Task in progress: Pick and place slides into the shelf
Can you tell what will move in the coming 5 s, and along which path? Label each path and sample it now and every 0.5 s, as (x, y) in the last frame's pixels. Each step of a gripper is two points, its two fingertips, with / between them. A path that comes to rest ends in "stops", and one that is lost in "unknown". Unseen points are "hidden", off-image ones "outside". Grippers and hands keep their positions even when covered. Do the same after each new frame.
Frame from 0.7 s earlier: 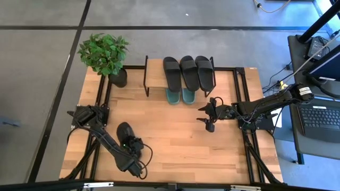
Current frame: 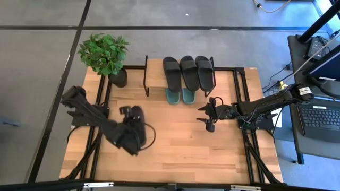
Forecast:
black slide sandal: (138, 126) (146, 104) (155, 82) (156, 75) stops
robot's left gripper: (138, 119)/(138, 119) (156, 82)/(156, 82) (160, 72)/(160, 72) (160, 69)/(160, 69) (160, 70)/(160, 70) (160, 68)/(160, 71) (162, 73)/(162, 79) (151, 85)/(152, 91) (137, 91)/(138, 97) (129, 92)/(130, 97) (130, 94)/(130, 99)
robot's right gripper: (196, 118)/(197, 110) (196, 117)/(197, 109) (196, 117)/(197, 109) (196, 117)/(197, 109) (196, 117)/(197, 109) (196, 117)/(197, 109) (194, 117)/(196, 109) (195, 107)/(196, 99) (203, 102)/(205, 94) (207, 104)/(209, 96) (213, 104)/(215, 96)

